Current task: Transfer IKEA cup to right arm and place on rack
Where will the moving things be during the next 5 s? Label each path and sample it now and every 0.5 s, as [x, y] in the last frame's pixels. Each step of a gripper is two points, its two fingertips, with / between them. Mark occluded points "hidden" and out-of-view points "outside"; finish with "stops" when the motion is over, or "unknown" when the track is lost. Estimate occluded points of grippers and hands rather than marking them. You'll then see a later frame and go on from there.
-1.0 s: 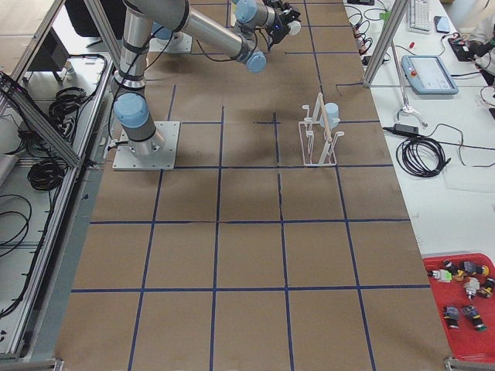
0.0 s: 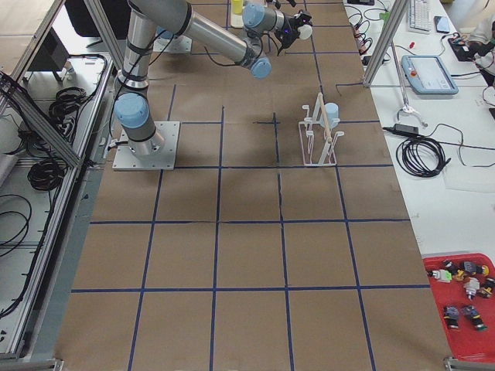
white cup: [304, 32] [322, 36] [333, 57] [344, 79] [350, 98] [353, 114] [350, 118] [347, 120] [344, 127] [340, 135] [338, 140]
robot's left gripper: [296, 7]/[282, 8] outside outside outside outside outside stops
robot's right gripper: [312, 26]/[302, 37] [330, 30]/[323, 46] [342, 42]/[344, 59] [351, 70]/[358, 84] [355, 100]/[364, 114] [357, 111]/[365, 125] [354, 114]/[362, 128] [350, 116]/[358, 129] [350, 116]/[357, 131] [348, 114]/[357, 133] [353, 104]/[364, 123]

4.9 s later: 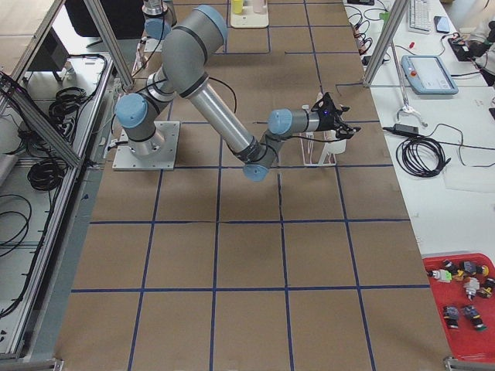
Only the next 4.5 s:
robot's right gripper: [351, 109]/[361, 128] [355, 95]/[364, 116] [339, 90]/[342, 111] [304, 76]/[306, 95] [277, 58]/[281, 77] [259, 53]/[264, 68] [250, 51]/[253, 66] stops

